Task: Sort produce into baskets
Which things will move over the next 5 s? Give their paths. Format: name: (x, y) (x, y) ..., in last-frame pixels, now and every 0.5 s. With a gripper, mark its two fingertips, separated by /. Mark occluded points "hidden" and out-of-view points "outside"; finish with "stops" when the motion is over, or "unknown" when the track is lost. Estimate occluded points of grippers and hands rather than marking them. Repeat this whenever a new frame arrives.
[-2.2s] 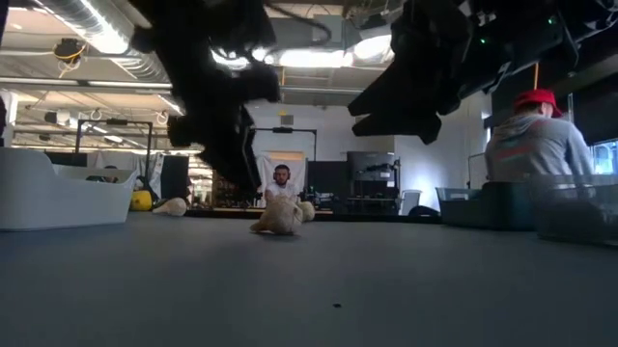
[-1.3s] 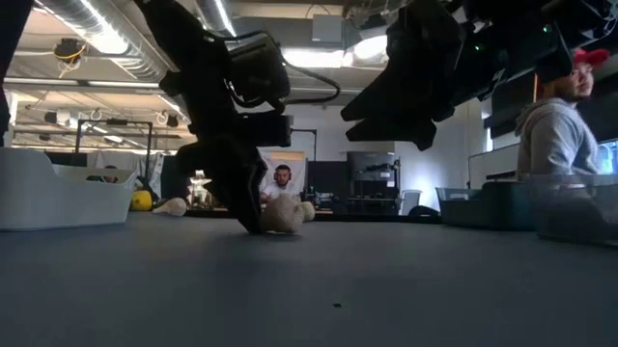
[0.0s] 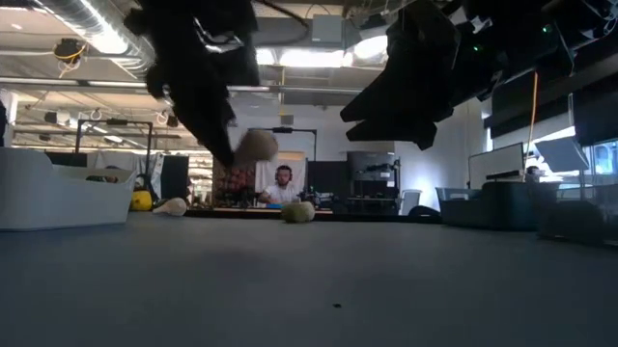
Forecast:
white garlic bulb: (254, 147) (182, 106) (123, 118) (95, 130) (81, 145) (64, 164) hidden hidden hidden hidden hidden
robot's left gripper: (230, 166)/(229, 165) (156, 120)/(156, 119) (87, 125)/(87, 125) (54, 129)/(55, 130) (47, 140)/(47, 140) (8, 170)/(9, 171) (6, 175)/(5, 180) (37, 143)/(36, 145) (87, 83)/(78, 62) (28, 77)/(2, 45) outside

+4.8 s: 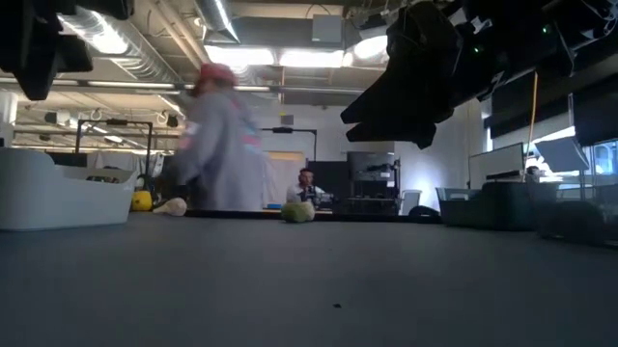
small green cucumber: hidden hidden hidden hidden hidden hidden hidden hidden (210, 18) (267, 13) (312, 9)
robot's left gripper: (33, 98)/(8, 72) outside outside outside outside outside outside outside (198, 31)/(190, 11) outside outside
robot's right gripper: (341, 122)/(347, 140) (345, 130)/(351, 146) (348, 136)/(354, 151) (352, 145)/(358, 158) (353, 146)/(359, 159) (353, 146)/(359, 159) (353, 146)/(358, 159) (339, 117)/(345, 134) (317, 62)/(321, 85) (306, 24)/(308, 51) outside/(304, 28)

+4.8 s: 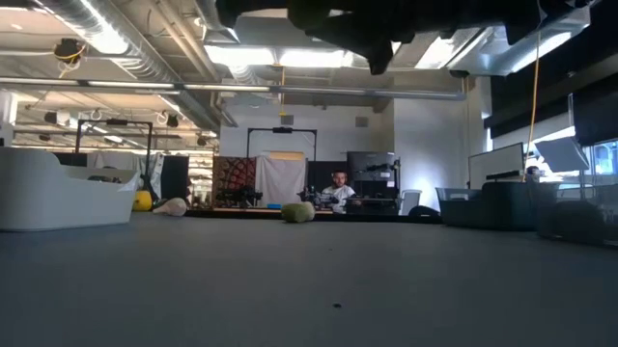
small green cucumber: (311, 9) (315, 10) (332, 17) (428, 69) (535, 112) (574, 156) (595, 200) (604, 220) stops
robot's left gripper: outside outside outside (227, 63)/(223, 45) stops
robot's right gripper: (303, 4)/(304, 32) (303, 7)/(303, 22) (320, 23)/(320, 38) (423, 82)/(422, 91) (555, 127)/(555, 135) outside outside outside outside outside outside

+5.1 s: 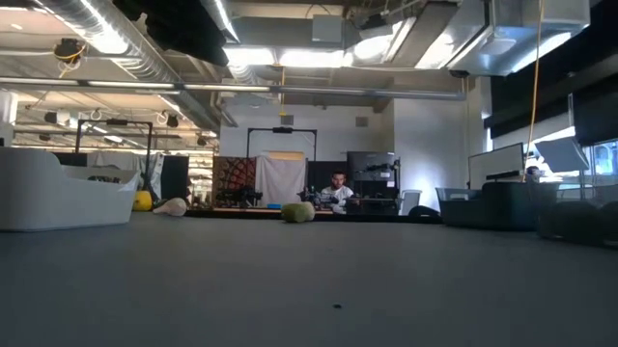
robot's right gripper: outside outside outside outside outside outside outside outside outside outside (603, 102)/(580, 109)

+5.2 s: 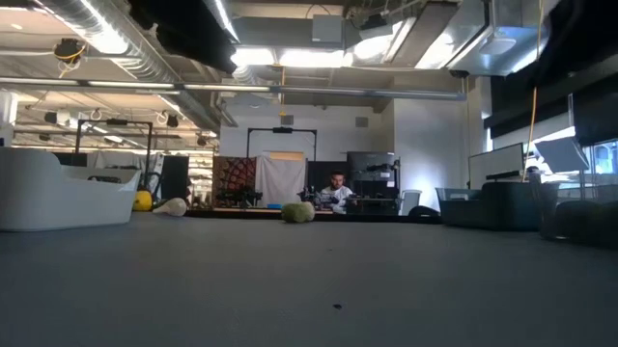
small green cucumber: (295, 213) (295, 213) (295, 213) (295, 213) (295, 213) (295, 213) (295, 213) (294, 213) (294, 213) (303, 196) (326, 129)
robot's left gripper: (236, 70)/(234, 57) (251, 93)/(262, 86) (252, 105)/(270, 100) (250, 111)/(274, 104) (264, 147)/(288, 140) (288, 163)/(311, 158) (283, 196)/(306, 195) (284, 209)/(306, 209) (288, 215)/(303, 216) (299, 204)/(308, 205) (329, 136)/(337, 134)
robot's right gripper: (539, 85)/(527, 91) (466, 98)/(471, 98) (450, 113)/(454, 113) (448, 112)/(453, 111) (444, 109)/(449, 108) stops

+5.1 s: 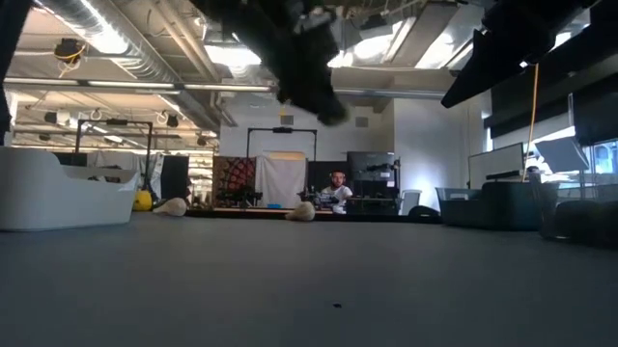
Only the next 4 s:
small green cucumber: (331, 113) (353, 63) (361, 31) (362, 19) (363, 16) (365, 16) (413, 44) (523, 94) (597, 142)
robot's left gripper: (335, 119)/(342, 116) (360, 65)/(364, 58) (369, 37)/(370, 27) (371, 27)/(371, 15) (370, 26)/(370, 14) (369, 23)/(368, 3) (300, 4)/outside (270, 23)/outside (270, 24)/outside
robot's right gripper: (443, 107)/(447, 105) (414, 76)/(417, 78) (390, 33)/(391, 43) (378, 10)/(376, 27) (375, 10)/(373, 20) (375, 7)/(373, 18) (416, 40)/(410, 49) (542, 82)/(534, 94) outside

